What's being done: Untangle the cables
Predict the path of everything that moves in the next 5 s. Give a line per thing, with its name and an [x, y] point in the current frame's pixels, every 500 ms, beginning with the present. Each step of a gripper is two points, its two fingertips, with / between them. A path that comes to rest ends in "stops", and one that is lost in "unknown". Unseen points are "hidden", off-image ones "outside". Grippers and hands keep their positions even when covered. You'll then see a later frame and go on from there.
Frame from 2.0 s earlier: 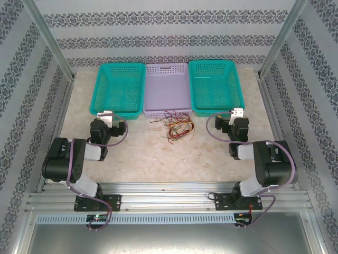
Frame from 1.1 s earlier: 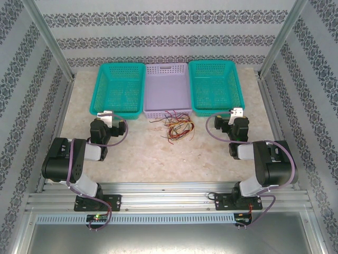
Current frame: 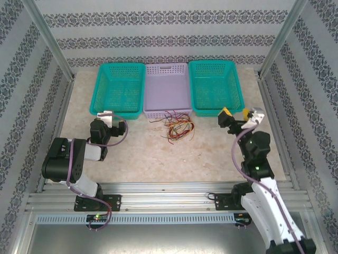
robot's left gripper: [105, 118]/[122, 120] [100, 119]/[118, 119] [92, 111]/[112, 110] [91, 105]/[110, 102] [99, 115]/[114, 108] [103, 123]/[118, 115] [103, 129]/[119, 121] [119, 138]/[136, 133] [127, 142]/[145, 141] [135, 144]/[153, 145] [141, 146]/[159, 148]
robot's right gripper: [225, 108]/[243, 109] [214, 117]/[230, 119] [202, 120]/[220, 120] [197, 122]/[215, 121] [189, 128]/[207, 125] [177, 131]/[191, 129] [177, 127]/[186, 128] [178, 128]/[185, 129] [180, 128]/[183, 128] [180, 127]/[181, 127] [177, 125]/[177, 125]

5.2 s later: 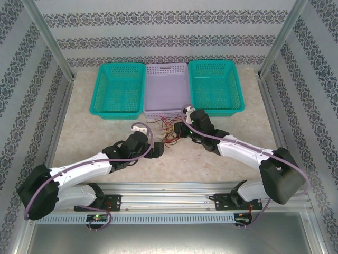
yellow cable: [173, 130] [170, 133] [168, 136] [167, 136] [168, 134] [168, 132] [171, 129] [169, 129] [167, 130] stops
tangled bundle of red, black and orange cables: [172, 131] [169, 134] [167, 137] [166, 137] [168, 136] [170, 135] [178, 134] [177, 136] [173, 137] stops
robot's left gripper: [144, 144]/[161, 146] [148, 140]/[164, 143] [152, 142]/[164, 145] [155, 141]/[159, 142] [157, 140]/[157, 140] [150, 138]/[150, 138] [144, 134]/[144, 134] [140, 133]/[140, 133] [147, 136]/[147, 136] stops
robot's right gripper: [174, 126]/[174, 126] [170, 129]/[170, 129] [169, 131]/[169, 131] [169, 131]/[169, 131] [171, 130]/[171, 130] [195, 121]/[195, 121] [216, 124]/[216, 124] [218, 126]/[218, 126] [189, 130]/[198, 129] [182, 136]/[188, 134] [182, 137]/[182, 137]

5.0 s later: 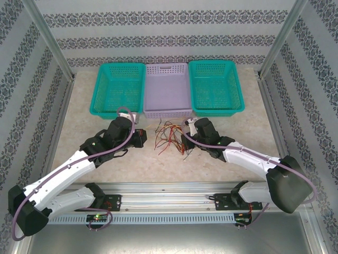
yellow cable: [165, 129] [158, 123] [151, 116] [136, 100] [121, 83] [106, 75] [115, 72] [121, 71] [123, 78] [123, 86] [124, 88]
tangled bundle of red, black and orange cables: [172, 137] [174, 135] [176, 132] [180, 132] [185, 133] [187, 133] [187, 133] [185, 134] [182, 135] [180, 137] [179, 137]
robot's left gripper: [146, 134]/[146, 134] [132, 123]/[132, 123] [120, 113]/[120, 113] [87, 91]/[87, 91] [75, 77]/[75, 77] [80, 71]/[80, 71] [97, 64]/[97, 64] [95, 61]/[95, 61] [102, 77]/[102, 77] [113, 91]/[113, 91] [115, 100]/[121, 99]
robot's right gripper: [182, 137]/[182, 137] [184, 130]/[184, 130] [189, 127]/[189, 127] [201, 133]/[201, 133] [203, 135]/[203, 135] [202, 135]/[202, 135] [201, 136]/[201, 136] [199, 136]/[199, 136] [197, 137]/[197, 137] [195, 137]/[195, 137] [192, 139]/[192, 139]

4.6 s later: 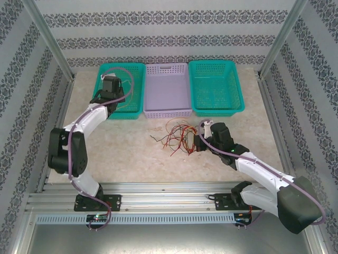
tangled bundle of red, black and orange cables: [180, 137] [178, 137] [177, 138] [176, 138] [176, 139] [176, 139] [175, 140] [175, 140] stops
robot's left gripper: [114, 92]/[114, 92] [114, 101]/[123, 100] [108, 91]/[122, 88] [115, 100]/[128, 95] [145, 130]/[157, 129] [161, 138]/[168, 139] [165, 138]/[167, 139] [158, 137]/[165, 140] [160, 139]/[165, 141] [164, 141]/[164, 141] [165, 137]/[165, 137]
robot's right gripper: [194, 138]/[194, 138] [192, 139]/[192, 139] [191, 139]/[191, 139] [190, 138]/[190, 138] [189, 138]/[189, 138] [188, 139]/[188, 139] [187, 140]/[187, 140] [187, 140]/[187, 140] [186, 141]/[186, 141] [186, 141]/[186, 141] [184, 141]/[190, 139]

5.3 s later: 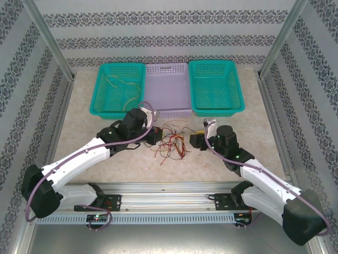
tangled bundle of red, black and orange cables: [171, 142] [168, 141] [165, 140] [164, 141] [158, 137] [157, 137] [159, 140] [159, 140] [160, 140] [175, 131] [185, 131]
robot's left gripper: [163, 133]/[163, 133] [162, 131]/[162, 131] [162, 130]/[162, 130] [162, 130]/[162, 130] [154, 123]/[154, 123] [156, 124]/[156, 124] [157, 126]/[157, 126] [157, 128]/[157, 128] [157, 128]/[157, 128] [147, 118]/[147, 118] [115, 97]/[115, 97]
robot's right gripper: [189, 135]/[196, 133] [179, 145]/[182, 144] [174, 146]/[177, 144] [174, 145]/[175, 145] [181, 140]/[181, 140] [171, 142]/[176, 139] [168, 140]/[172, 137] [169, 138]/[174, 135] [170, 136]/[171, 136] [189, 127]/[189, 127] [201, 132]/[201, 132]

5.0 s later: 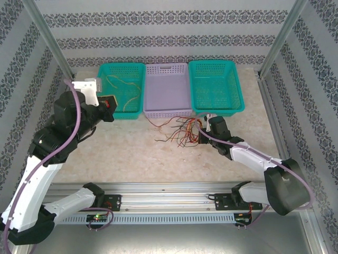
tangled bundle of red, black and orange cables: [185, 131] [180, 133] [175, 135] [171, 137] [169, 140] [168, 141] [166, 142] stops
robot's left gripper: [115, 97]/[115, 97] [140, 121]/[147, 121] [152, 129]/[161, 129] [151, 129]/[162, 127] [154, 133]/[162, 132] [155, 134]/[164, 133] [155, 131]/[163, 132] [156, 129]/[164, 131] [159, 127]/[165, 129] [158, 127]/[161, 128] [155, 121]/[155, 121]
robot's right gripper: [201, 132]/[201, 132] [192, 133]/[192, 133] [187, 135]/[187, 135] [185, 137]/[185, 137] [182, 138]/[182, 138] [181, 140]/[181, 140] [180, 141]/[180, 141] [178, 144]/[178, 144] [179, 141]/[179, 141] [178, 143]/[178, 143] [180, 140]/[180, 140]

